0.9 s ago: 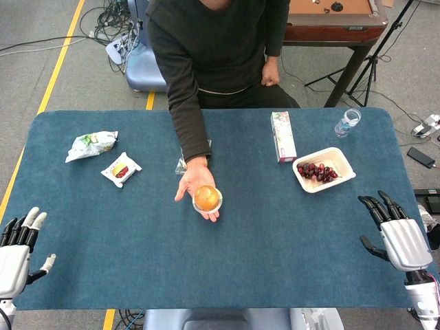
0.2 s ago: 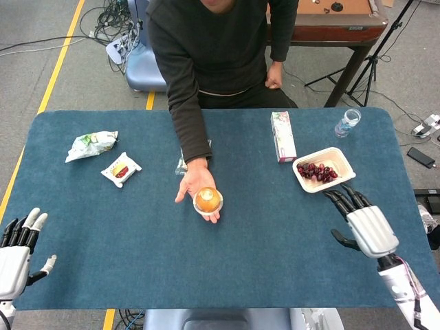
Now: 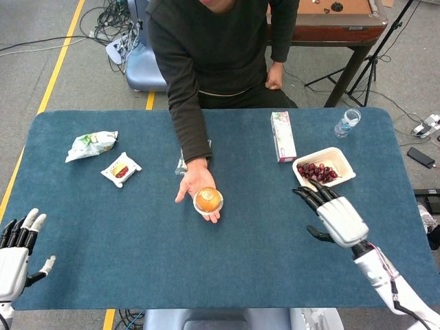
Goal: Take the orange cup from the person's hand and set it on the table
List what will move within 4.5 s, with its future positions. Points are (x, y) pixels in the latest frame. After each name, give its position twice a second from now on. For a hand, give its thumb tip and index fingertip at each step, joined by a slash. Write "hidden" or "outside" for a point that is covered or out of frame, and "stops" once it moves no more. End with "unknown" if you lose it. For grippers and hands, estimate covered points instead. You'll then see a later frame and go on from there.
orange jelly cup: (208, 201) (208, 200) (207, 201) (208, 200) (216, 194) (245, 189) (268, 195) (274, 201) stops
right robot hand: (308, 227)/(293, 190) (246, 225)/(223, 190) (218, 218)/(193, 186) (210, 213)/(191, 189) (215, 204)/(204, 187) (243, 199)/(233, 182) (265, 202)/(258, 189) (272, 197)/(258, 178) (315, 196)/(302, 171) (359, 219)/(348, 193)

